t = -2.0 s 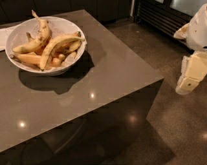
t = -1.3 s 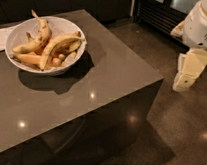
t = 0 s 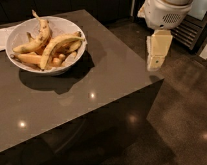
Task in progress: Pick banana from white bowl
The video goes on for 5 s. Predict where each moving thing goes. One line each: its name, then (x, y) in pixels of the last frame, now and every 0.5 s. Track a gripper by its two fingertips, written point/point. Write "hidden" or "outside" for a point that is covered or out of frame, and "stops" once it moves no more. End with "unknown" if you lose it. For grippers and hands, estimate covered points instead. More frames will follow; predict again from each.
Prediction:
white robot gripper with cream fingers: (152, 69)/(139, 15) (140, 61)/(122, 8) (136, 58)/(116, 5) (125, 53)/(104, 5) (117, 49)/(95, 4) (111, 47)/(87, 3) (103, 45)/(77, 3) (89, 41)/(62, 4) (80, 40)/(56, 12) (77, 41)/(58, 17) (76, 43)/(57, 20)

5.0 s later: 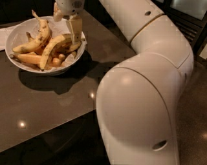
long curved yellow banana: (56, 45) (56, 45) (56, 45) (56, 45) (56, 45) (56, 46) (56, 45) (53, 41) (51, 38) (47, 36) (48, 35)
white robot gripper with cream fingers: (76, 43)/(57, 20) (73, 45)/(57, 27) (72, 48)/(58, 31) (71, 50)/(58, 35) (70, 51)/(60, 38) (68, 48)/(62, 40) (68, 48)/(62, 39) (66, 43)/(60, 34) (64, 39)/(57, 30) (63, 36)/(55, 27) (65, 36)/(59, 26)

